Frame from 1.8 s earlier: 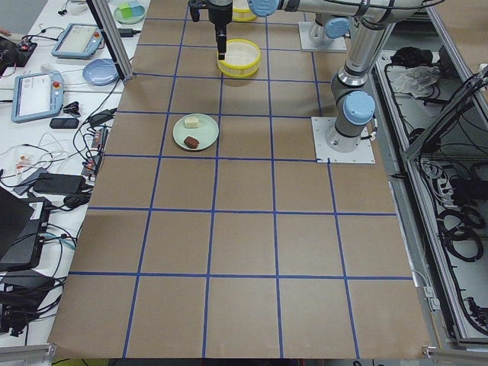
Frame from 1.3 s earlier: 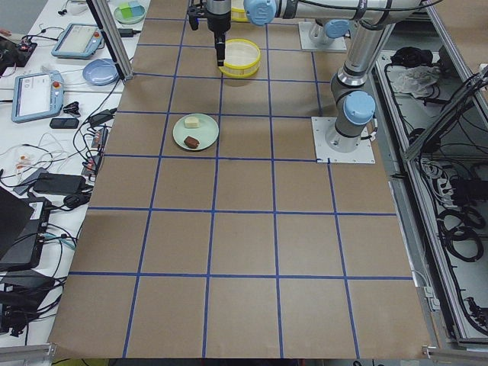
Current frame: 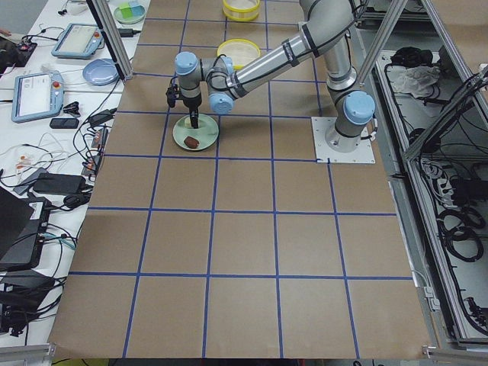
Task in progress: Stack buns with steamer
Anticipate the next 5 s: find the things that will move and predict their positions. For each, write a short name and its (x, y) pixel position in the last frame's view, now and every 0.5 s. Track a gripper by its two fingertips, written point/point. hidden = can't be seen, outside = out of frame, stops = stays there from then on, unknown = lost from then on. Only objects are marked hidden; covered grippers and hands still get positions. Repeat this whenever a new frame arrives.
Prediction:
white bun: (191, 122) (191, 122) (190, 114) (188, 105) (197, 91) (212, 75) (228, 58) (235, 58) (236, 63) hidden hidden
yellow steamer tier: (241, 8) (241, 8) (241, 8) (241, 8) (240, 7) (240, 6) (239, 5) (236, 6) (233, 13) (234, 23) (234, 33)
robot's left gripper: (197, 128)/(196, 112) (194, 128)/(194, 114) (194, 123)/(194, 119) (189, 110)/(189, 109) (200, 75)/(199, 75) (223, 49)/(223, 48) (234, 48)/(234, 48) (234, 52)/(232, 42) (222, 53)/(219, 39) (203, 73)/(201, 58) (197, 114)/(196, 96)
robot's right gripper: outside outside outside outside outside outside outside outside outside (236, 4)/(236, 3) (237, 23)/(237, 22)

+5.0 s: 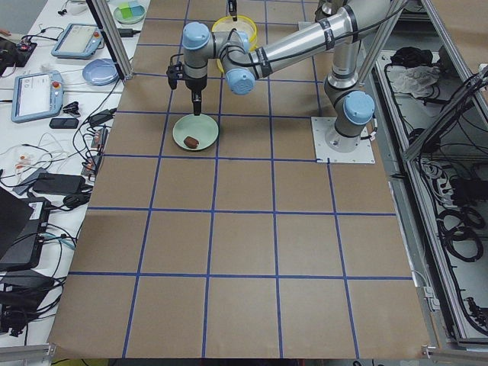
brown bun: (191, 142) (191, 142) (191, 142) (190, 142) (189, 141) (185, 134) (191, 115) (200, 91) (212, 67) (226, 44) (235, 40)
yellow steamer tier: (234, 34) (235, 41) (236, 44) stops
robot's left gripper: (197, 114)/(196, 97) (195, 137)/(194, 120) (196, 144)/(194, 127) (196, 145)/(195, 133) (193, 145)/(193, 138) (188, 138)/(188, 137) (190, 117)/(190, 117) (201, 93)/(201, 92) (215, 68)/(214, 67) (230, 45)/(230, 44) (240, 40)/(239, 39)
robot's right gripper: (237, 23)/(237, 22) (237, 30)/(237, 29) (237, 34)/(237, 33) (237, 34)/(237, 33) (237, 34)/(237, 33) (238, 35)/(238, 34) (239, 36)/(239, 35) (238, 35)/(237, 29) (231, 18)/(230, 7) outside outside

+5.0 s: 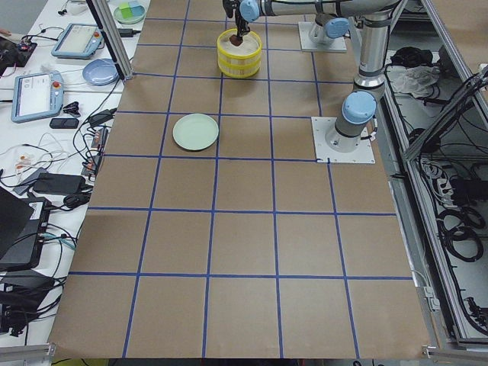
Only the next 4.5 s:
brown bun: (236, 40) (234, 45) (233, 50) stops
robot's left gripper: (240, 40)/(239, 39) (243, 43)/(240, 32) (227, 48)/(225, 34) (215, 62)/(215, 46) (219, 53)/(218, 37) (221, 53)/(220, 38) (226, 56)/(224, 42) stops

